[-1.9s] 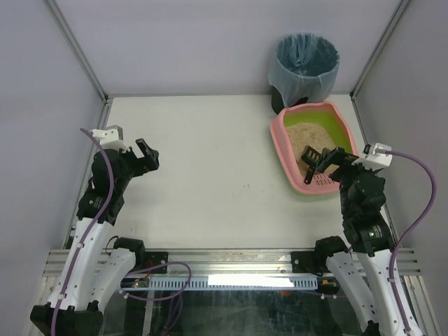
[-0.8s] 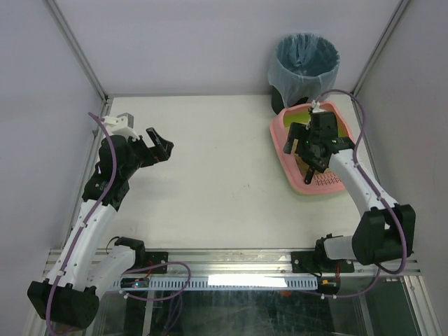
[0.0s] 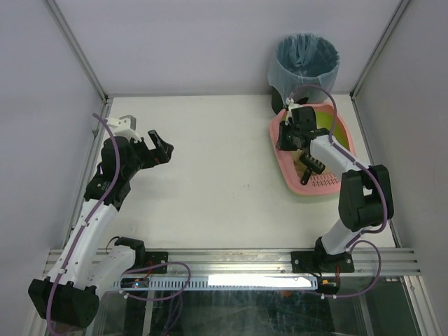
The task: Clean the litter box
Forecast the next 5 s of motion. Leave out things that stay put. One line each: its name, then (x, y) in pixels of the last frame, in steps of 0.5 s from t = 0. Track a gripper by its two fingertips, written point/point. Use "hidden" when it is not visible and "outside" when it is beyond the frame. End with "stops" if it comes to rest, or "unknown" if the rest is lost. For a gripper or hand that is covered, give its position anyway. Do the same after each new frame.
pink litter box: (313, 149) (277, 150) (243, 150) (224, 150) (224, 150) (224, 150) (224, 150) (224, 151) (224, 152) (216, 159) (210, 165)
black slotted scoop: (311, 165) (275, 166) (241, 166) (220, 166) (220, 166) (220, 166) (220, 166) (220, 166) (218, 166) (211, 174) (204, 181)
robot's left gripper: (149, 151)/(172, 146) (153, 153)/(175, 147) (145, 160)/(167, 149) (137, 157)/(160, 146) (128, 151)/(152, 140) (133, 150)/(158, 140) (155, 143)/(179, 135) (182, 143)/(198, 140) (183, 150)/(190, 149) (175, 158)/(179, 157) (159, 172)/(178, 169)
robot's right gripper: (276, 146)/(279, 146) (243, 152)/(245, 152) (201, 150)/(203, 150) (176, 152)/(186, 151) (184, 135)/(200, 131) (287, 88)/(305, 94) (315, 88)/(331, 98) (311, 97)/(326, 106) (307, 104)/(322, 113) stops

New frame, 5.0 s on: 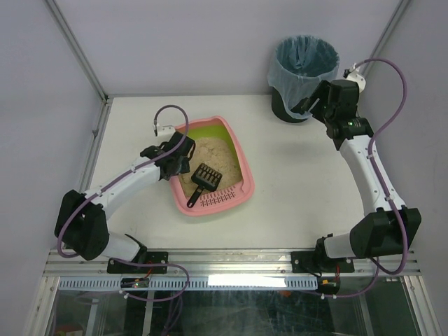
black bin with blue liner: (302, 77) (302, 77) (300, 78) (295, 86) (293, 99) (276, 107) (272, 109) stops
robot's left gripper: (158, 171)/(179, 168) (145, 149)/(172, 143) (143, 157)/(170, 152) (142, 157)/(169, 152) (144, 157)/(171, 152) (147, 157)/(174, 152) (159, 165)/(181, 159) (170, 172)/(181, 170) (178, 175)/(188, 174) (165, 170)/(190, 163) (136, 166)/(160, 153)
robot's right gripper: (309, 102)/(325, 111) (325, 69)/(341, 81) (322, 74)/(334, 84) (329, 82)/(330, 82) (321, 93)/(322, 94) (301, 94)/(314, 98) (324, 81)/(340, 87) (319, 106)/(325, 107) (301, 122)/(306, 123) (226, 172)/(240, 164) (195, 213)/(204, 198)

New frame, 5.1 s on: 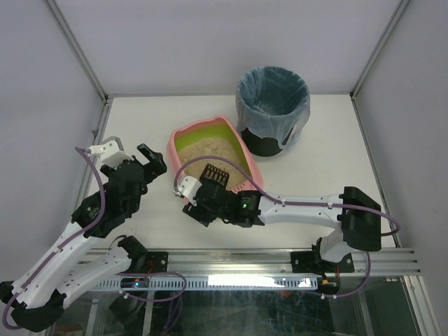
black slotted scoop: (213, 182) (213, 182) (215, 180) (229, 172) (238, 161) (237, 153) (234, 156) (231, 154) (229, 155) stops
robot's left gripper: (136, 167)/(160, 154) (138, 168)/(162, 155) (137, 168)/(162, 155) (136, 163)/(163, 153) (164, 134)/(192, 141) (193, 141)/(215, 157) (208, 145)/(225, 167) (222, 145)/(232, 164) (226, 148)/(232, 160) (227, 151)/(229, 154) (224, 148)/(226, 152)
robot's right gripper: (195, 213)/(202, 200) (196, 211)/(203, 197) (203, 204)/(204, 201) (212, 185)/(212, 184) (231, 157)/(231, 157) (237, 145)/(238, 144) (236, 149)/(236, 149) (233, 150)/(233, 150) (232, 151)/(232, 151) (232, 150)/(238, 142) (217, 152)/(233, 140)

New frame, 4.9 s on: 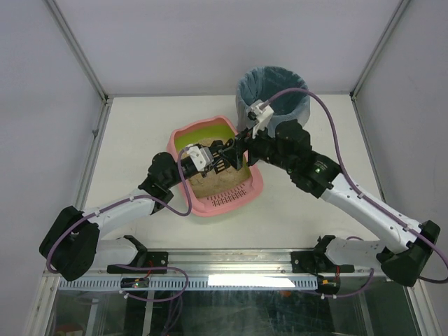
black slotted scoop: (227, 154) (225, 155) (225, 155) (227, 160) (228, 153) (228, 148) (230, 146) (231, 149) (223, 140) (214, 140) (214, 137)
robot's left gripper: (225, 148)/(227, 152) (223, 148)/(226, 152) (223, 148)/(225, 152) (218, 143)/(230, 162) (182, 145)/(204, 149) (171, 156)/(188, 150) (173, 161)/(178, 159) (170, 161)/(178, 159) (153, 153)/(177, 145) (137, 155)/(163, 146) (137, 156)/(163, 147)
robot's right gripper: (221, 151)/(236, 140) (221, 145)/(235, 139) (221, 146)/(227, 143) (227, 149)/(229, 148) (234, 142)/(236, 141) (233, 136)/(235, 135) (236, 134)/(238, 133) (234, 137)/(236, 136) (218, 129)/(220, 128) (215, 134)/(217, 133) (215, 132)/(217, 130)

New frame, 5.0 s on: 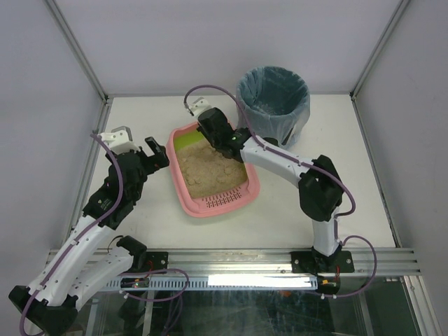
black slotted scoop: (214, 136) (220, 140) (223, 143) (223, 146) (220, 151) (218, 155) (219, 158) (217, 155) (222, 158) (225, 158) (226, 158)
beige litter clump: hidden hidden hidden hidden hidden (204, 161) (205, 162) (204, 160) (211, 162) (215, 162) (216, 161)
robot's left gripper: (137, 155)/(163, 147) (139, 156)/(164, 147) (141, 158)/(166, 149) (142, 158)/(167, 150) (144, 159)/(169, 151) stops
robot's right gripper: (215, 132)/(216, 131) (216, 128)/(217, 128) (222, 131)/(224, 131) (223, 137)/(225, 137) (225, 144)/(227, 144) (220, 150)/(221, 150) (224, 154)/(225, 154) (227, 152)/(229, 152) (239, 153)/(240, 153) (248, 157)/(249, 157) (246, 156)/(247, 156)

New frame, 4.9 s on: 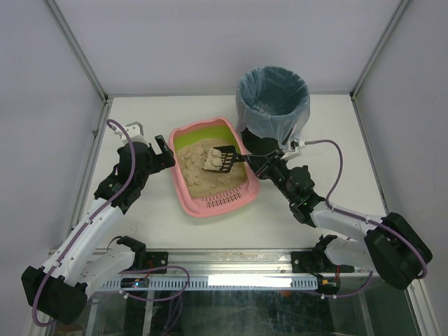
black slotted scoop: (225, 159) (228, 155) (227, 156) (226, 156) (224, 157) (224, 157) (224, 155) (223, 154) (225, 152) (224, 143) (223, 114)
beige litter clump: (216, 153) (212, 150) (219, 150) (221, 150) (221, 151) (218, 151) (216, 149) (213, 149) (218, 146) (218, 137) (216, 107)
beige litter clump: (216, 162) (215, 158) (218, 159) (217, 157) (218, 157) (217, 158) (214, 158) (212, 158) (216, 154) (216, 147) (214, 120)
robot's right gripper: (245, 155)/(246, 155) (246, 153)/(247, 153) (248, 153)/(249, 153) (249, 152)/(249, 152) (248, 152)/(249, 152) (249, 150)/(249, 151) (246, 152)/(247, 152) (247, 150)/(248, 151) (250, 148)/(251, 148) (251, 142)/(252, 143) (257, 106)/(258, 106)

